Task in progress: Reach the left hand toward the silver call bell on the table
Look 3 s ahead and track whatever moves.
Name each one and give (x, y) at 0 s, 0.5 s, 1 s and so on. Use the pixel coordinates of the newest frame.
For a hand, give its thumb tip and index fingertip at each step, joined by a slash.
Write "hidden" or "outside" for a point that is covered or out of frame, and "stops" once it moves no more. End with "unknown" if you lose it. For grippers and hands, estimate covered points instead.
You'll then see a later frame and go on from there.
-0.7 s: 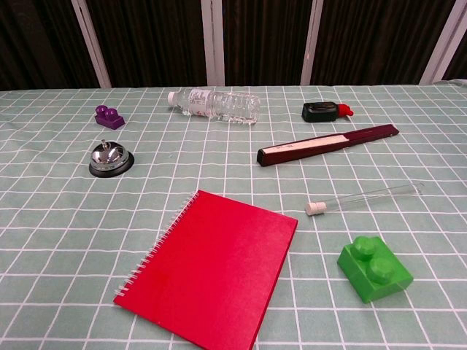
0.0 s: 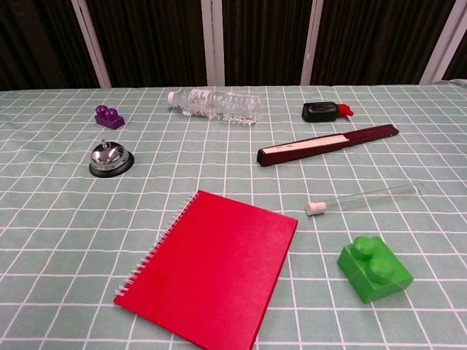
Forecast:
left robot hand: outside outside (9, 154)/(38, 112) (52, 159)/(87, 126) (76, 167)/(107, 136) (71, 164)/(99, 142) (42, 149)/(70, 71)

